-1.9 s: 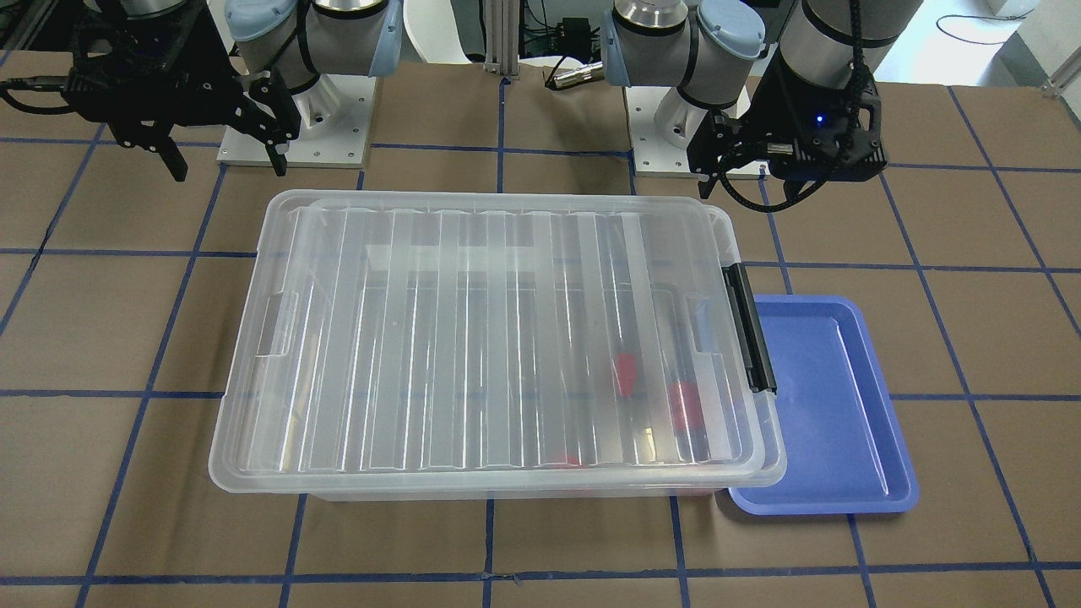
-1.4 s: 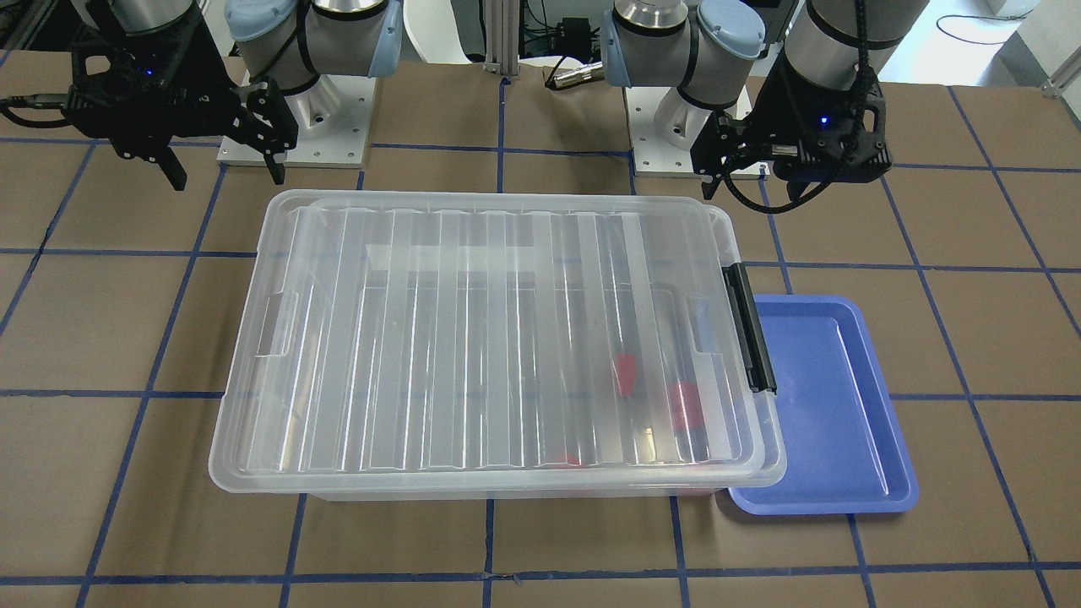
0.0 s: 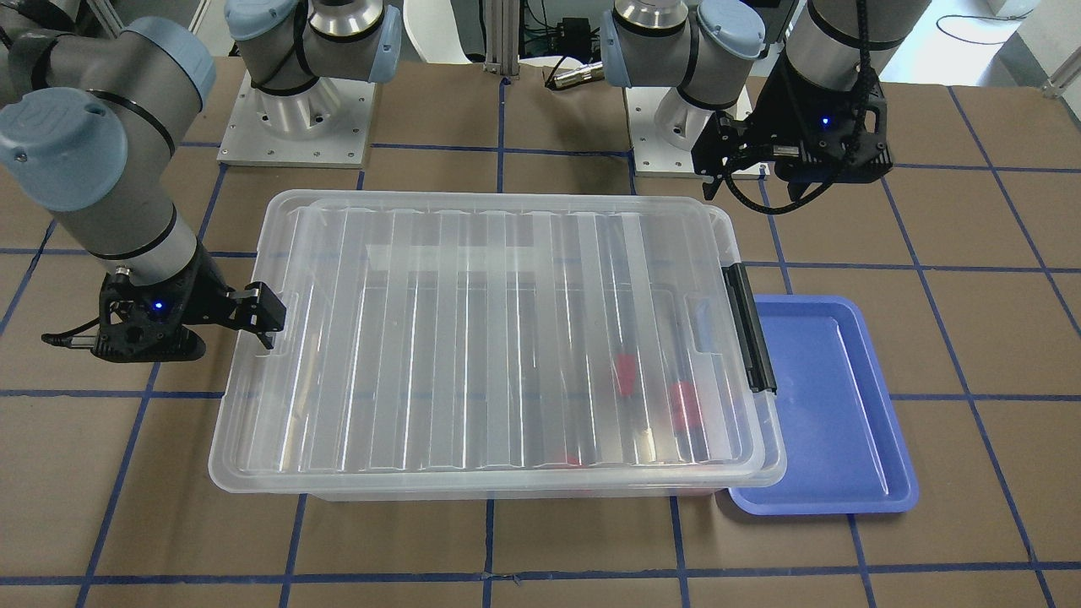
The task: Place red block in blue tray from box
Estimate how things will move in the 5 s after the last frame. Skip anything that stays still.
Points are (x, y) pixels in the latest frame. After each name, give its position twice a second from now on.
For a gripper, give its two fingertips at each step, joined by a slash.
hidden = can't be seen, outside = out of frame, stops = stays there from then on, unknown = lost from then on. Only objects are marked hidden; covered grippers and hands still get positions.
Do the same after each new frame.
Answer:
clear ribbed box lid: (490, 334) (461, 334) (432, 334) (398, 334) (362, 331) (328, 328) stops
robot's left gripper: (787, 195)/(710, 194) (787, 195)/(710, 194) (787, 195)/(710, 194) (787, 195)/(710, 194) (786, 195)/(709, 194) (787, 206)/(709, 205) (767, 239)/(692, 238) (731, 285)/(661, 283) (701, 303)/(645, 301) (686, 332)/(633, 330) (669, 346)/(619, 344)
robot's right gripper: (269, 342)/(193, 344) (243, 347)/(166, 349) (203, 349)/(125, 351) (160, 347)/(81, 349) (105, 341)/(28, 339) (83, 338)/(7, 333) (80, 337)/(4, 332) (45, 322)/outside (27, 229)/outside (54, 198)/outside (206, 205)/(109, 210)

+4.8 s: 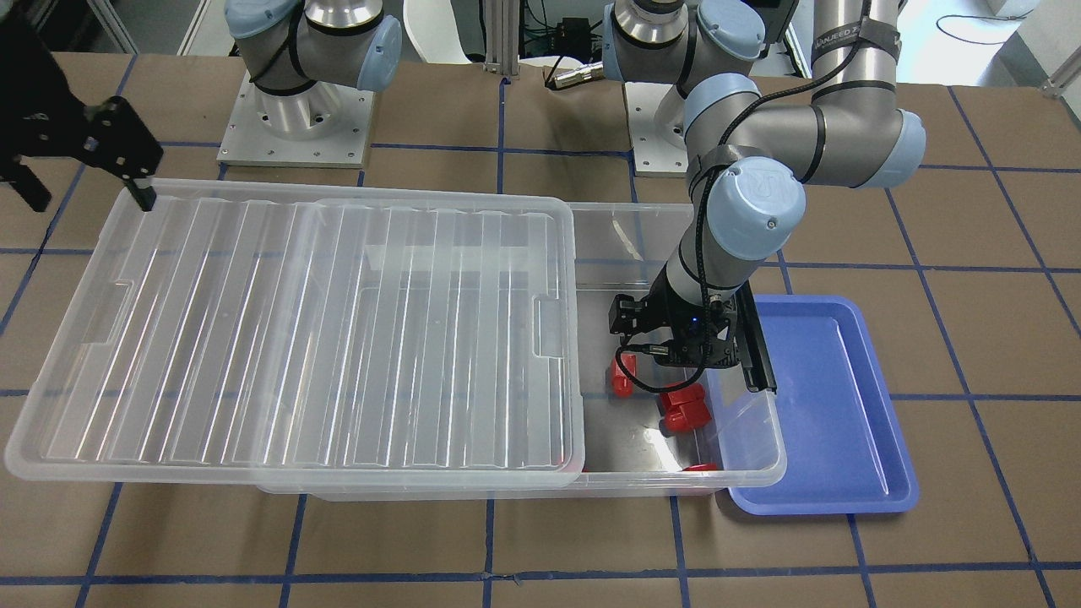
small red block: (623, 373) (623, 373) (623, 373) (623, 373) (631, 370) (638, 366) (662, 347) (744, 329) (879, 334) (861, 354) (843, 375)
robot's left gripper: (675, 340)/(624, 338) (664, 355)/(615, 353) (652, 361)/(605, 358) (641, 363)/(596, 360) (627, 368)/(606, 366) (638, 366)/(616, 365) (665, 333)/(641, 332) (769, 310)/(742, 309) (880, 323)/(855, 320) (864, 363)/(842, 361) (835, 370)/(815, 369)
robot's right gripper: (143, 205)/(46, 205) (262, 205)/(168, 212) (271, 207)/(178, 208) (271, 214)/(180, 211) stops

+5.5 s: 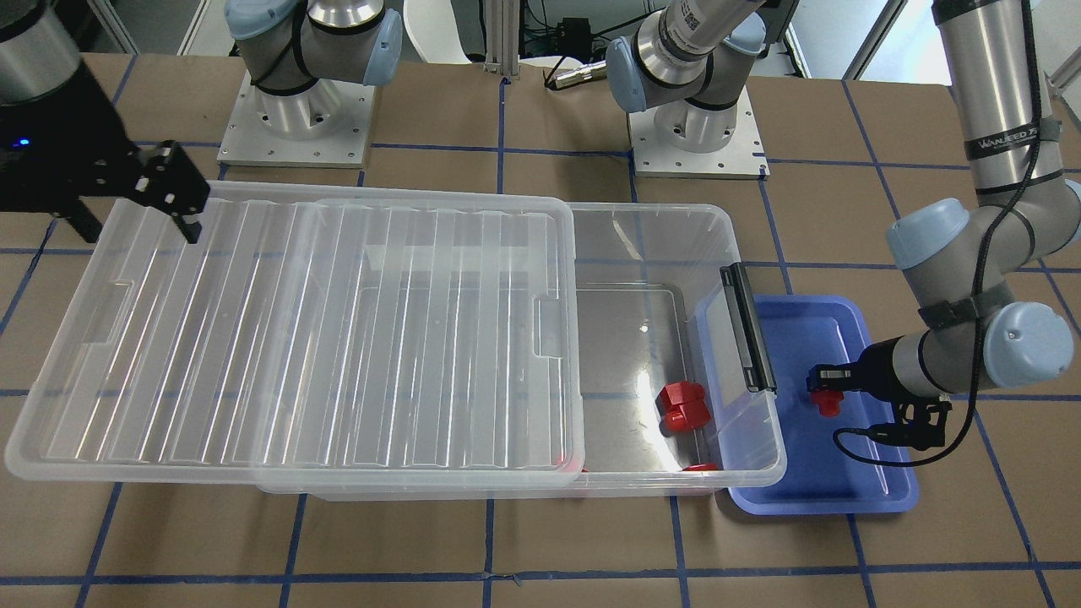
clear ribbed box lid: (321, 328) (321, 328) (321, 328) (324, 328) (334, 328) (361, 329) (418, 331) (476, 334) (502, 336) stops
robot's left gripper: (827, 385)/(808, 385) (833, 396)/(804, 395) (873, 388)/(815, 385) (926, 319)/(854, 312) (873, 225)/(791, 220) (803, 206)/(723, 201) (776, 196)/(698, 191) stops
robot's right gripper: (194, 237)/(101, 236) (67, 285)/outside (33, 320)/outside (55, 314)/outside (85, 310)/(13, 310) (110, 314)/(37, 316) (167, 321)/(93, 324) (229, 327)/(153, 331) (252, 327)/(176, 334) (229, 335)/(146, 343) (200, 247)/(105, 253)

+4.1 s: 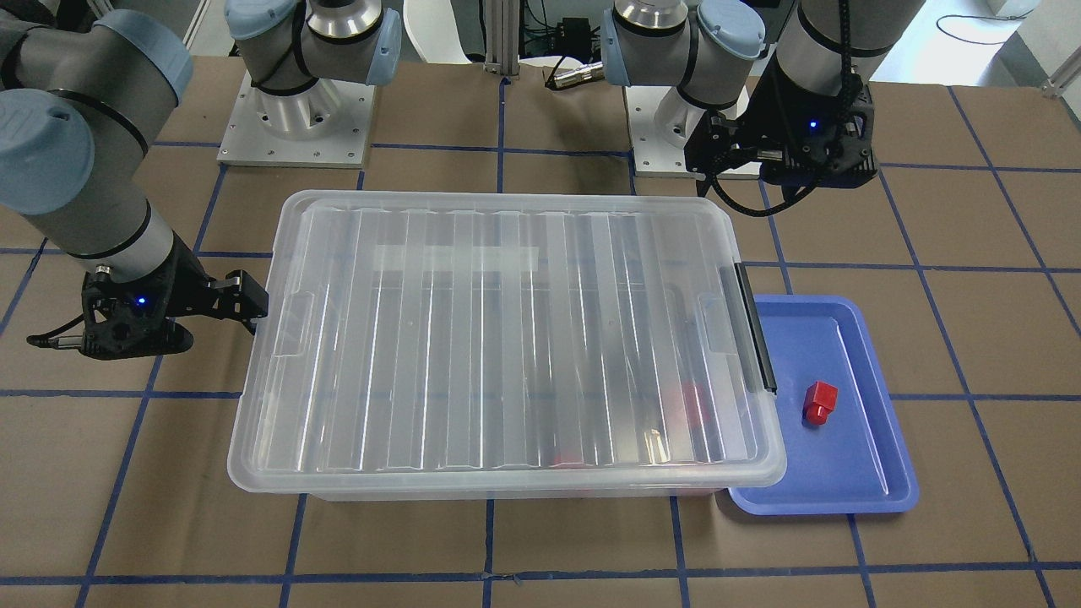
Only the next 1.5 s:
robot's right gripper: (254, 328)/(178, 336) (217, 330)/(130, 338) (211, 232)/(115, 238) (295, 212)/(201, 217)

